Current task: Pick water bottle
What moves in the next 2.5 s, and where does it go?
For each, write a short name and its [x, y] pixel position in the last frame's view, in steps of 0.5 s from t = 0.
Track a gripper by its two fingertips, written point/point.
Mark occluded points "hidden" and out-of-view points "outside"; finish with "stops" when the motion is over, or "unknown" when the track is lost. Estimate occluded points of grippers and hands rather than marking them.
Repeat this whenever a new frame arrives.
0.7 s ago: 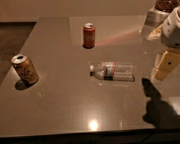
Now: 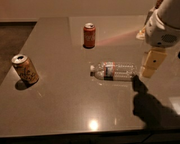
clear plastic water bottle: [114, 69] [114, 69] [114, 69] [115, 67] [117, 59] [119, 52]
robot gripper: [144, 81]/[143, 64] [132, 81]/[130, 64] [123, 82]/[121, 65] [119, 78]/[117, 62] [120, 69]/[118, 57] [121, 61]/[120, 51]

